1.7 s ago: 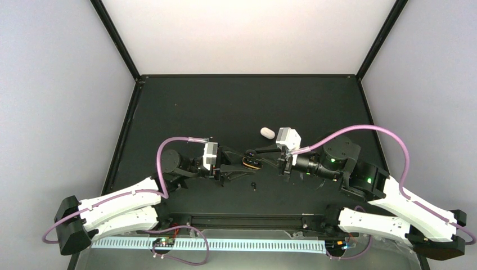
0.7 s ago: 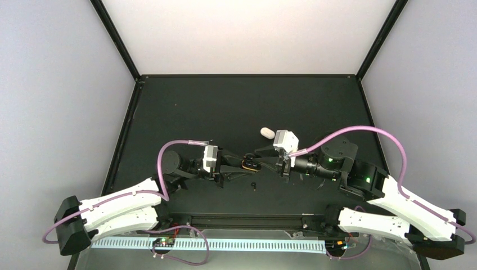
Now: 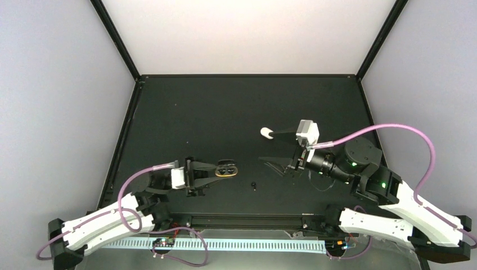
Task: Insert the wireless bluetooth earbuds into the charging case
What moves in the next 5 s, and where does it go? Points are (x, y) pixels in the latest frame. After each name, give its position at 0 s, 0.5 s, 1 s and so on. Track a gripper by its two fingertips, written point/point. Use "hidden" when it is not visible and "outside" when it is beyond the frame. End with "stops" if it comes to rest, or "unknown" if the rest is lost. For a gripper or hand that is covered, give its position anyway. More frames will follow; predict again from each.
black charging case with gold rim: (227, 169) (221, 174) (215, 179) (211, 181) (208, 180) (207, 179) (206, 179) (205, 180) (206, 178) (208, 175) (221, 166)
black earbud: (253, 185) (253, 185) (253, 185) (253, 185) (253, 185) (253, 185) hidden hidden hidden hidden (262, 135)
left gripper: (227, 166)/(230, 177) (221, 171)/(224, 181) (215, 176)/(218, 186) (211, 178)/(214, 188) (208, 177)/(211, 187) (207, 176)/(210, 186) (206, 176)/(209, 187) (205, 177)/(208, 187) (206, 175)/(209, 185) (207, 173)/(211, 183) (221, 164)/(225, 174)
right gripper: (268, 134)/(259, 157) (262, 150)/(256, 168) (256, 166)/(254, 179) (251, 176)/(253, 186) (248, 177)/(253, 187) (250, 180)/(255, 188) (250, 182)/(254, 187) (250, 183)/(253, 186) (253, 162)/(254, 166) (255, 141)/(256, 145) (263, 132)/(261, 136)

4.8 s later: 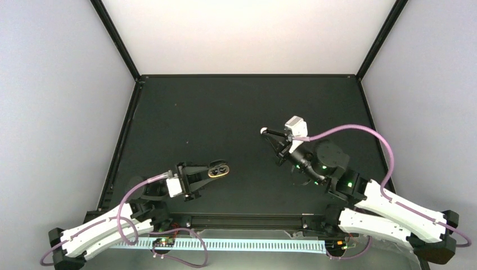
black charging case with gold rim: (218, 169) (227, 160) (236, 152) (239, 148) (240, 145) stops
black earbud: (263, 133) (261, 138) (259, 144) (254, 144) (250, 144) (248, 144) stops
left gripper: (218, 167)/(221, 177) (227, 159)/(231, 169) (237, 152)/(241, 160) (240, 147)/(243, 156) (242, 145)/(245, 154) stops
right gripper: (264, 131)/(262, 134) (261, 135)/(259, 141) (258, 140)/(256, 147) (255, 140)/(252, 147) (252, 140)/(250, 147) (249, 139)/(248, 146) stops

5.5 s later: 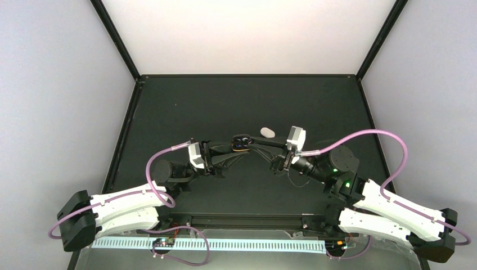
black charging case with gold rim: (241, 143) (239, 142) (236, 140) (232, 158) (237, 174) (238, 176) (241, 175) (242, 172) (242, 169) (231, 171) (194, 180)
black earbud: (245, 144) (245, 143) hidden (297, 172) stops
left gripper: (243, 143)/(246, 152) (241, 142)/(245, 151) (239, 140)/(243, 148) (233, 156)/(236, 166) (239, 170)/(240, 181) (240, 173)/(240, 184) (242, 172)/(243, 183) (244, 169)/(244, 180) (243, 166)/(244, 177) (232, 168)/(234, 178) (194, 175)/(199, 187)
right gripper: (248, 138)/(246, 145) (252, 134)/(248, 144) (263, 127)/(253, 145) (274, 127)/(263, 151) (249, 149)/(248, 174) (240, 161)/(241, 176) (234, 167)/(241, 171) (234, 164)/(241, 169) (240, 157)/(244, 174) (248, 142)/(246, 169) (239, 128)/(229, 149)

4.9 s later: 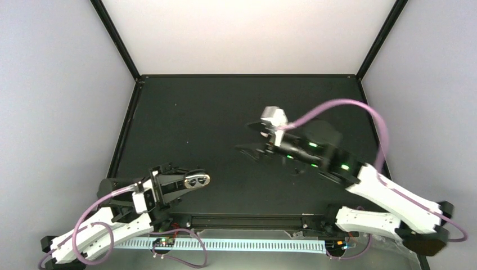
black charging case with gold rim: (197, 179) (180, 183) (191, 180) (194, 180) stops
black earbud: (200, 169) (200, 169) (200, 169) hidden (209, 164) hidden hidden hidden hidden hidden hidden
left gripper: (197, 175)/(201, 186) (180, 178)/(185, 190) (191, 177)/(195, 188) (193, 177)/(197, 187) stops
right gripper: (246, 125)/(234, 147) (199, 152)/(198, 163) (193, 165)/(201, 174) (201, 164)/(207, 171) (208, 160)/(214, 167) (206, 160)/(212, 166) (202, 163)/(208, 168) (202, 165)/(207, 170) (203, 167)/(206, 170) (204, 168)/(207, 171) (208, 167)/(211, 170)

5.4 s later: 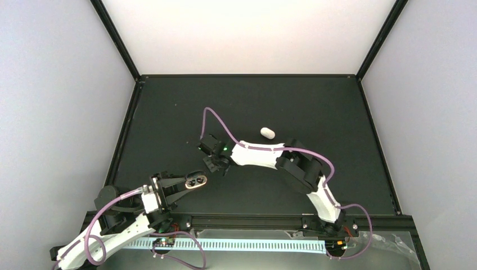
black charging case with gold rim: (196, 180) (196, 180) (197, 180) (197, 180) (197, 180) (197, 180) (197, 180) (200, 179) (218, 165) (237, 152) (246, 138)
black earbud: hidden hidden hidden hidden hidden hidden hidden hidden (279, 136) (285, 126) (277, 121)
left gripper: (195, 177)/(199, 187) (195, 177)/(199, 187) (196, 177)/(200, 187) (196, 177)/(200, 187) (196, 177)/(200, 187) (196, 177)/(200, 187) (197, 177)/(200, 187) (200, 176)/(203, 187) (217, 163)/(222, 172) (236, 151)/(240, 159) (246, 138)/(251, 145)
right gripper: (212, 166)/(215, 169) (239, 169)/(242, 172) (232, 164)/(235, 167) (225, 152)/(228, 155) (226, 152)/(229, 155) (227, 153)/(230, 156) (231, 154)/(234, 157) (246, 154)/(248, 157) (279, 135)/(279, 138) (287, 122)/(286, 126) (280, 119)/(278, 123)

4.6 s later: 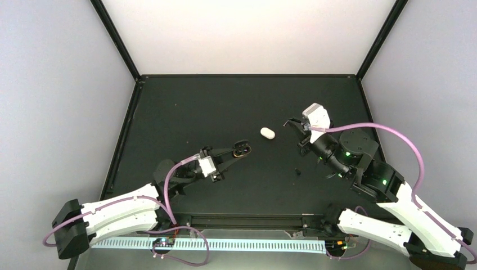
black charging case with gold rim: (241, 148) (248, 134) (253, 132) (254, 131) (255, 129) (254, 128) stops
black earbud: (286, 123) (274, 121) (268, 125) (263, 128) (258, 128) (256, 128) (255, 128) stops
left gripper: (241, 148)/(245, 156) (247, 134)/(253, 141) (252, 132)/(256, 139) (253, 131)/(258, 138) (254, 130)/(258, 137) (253, 128)/(257, 136) stops
right gripper: (289, 119)/(288, 123) (277, 119)/(275, 122) (271, 122)/(268, 125) (265, 125)/(262, 128) (259, 126)/(257, 129) (258, 125)/(255, 128) (256, 125)/(253, 128) stops

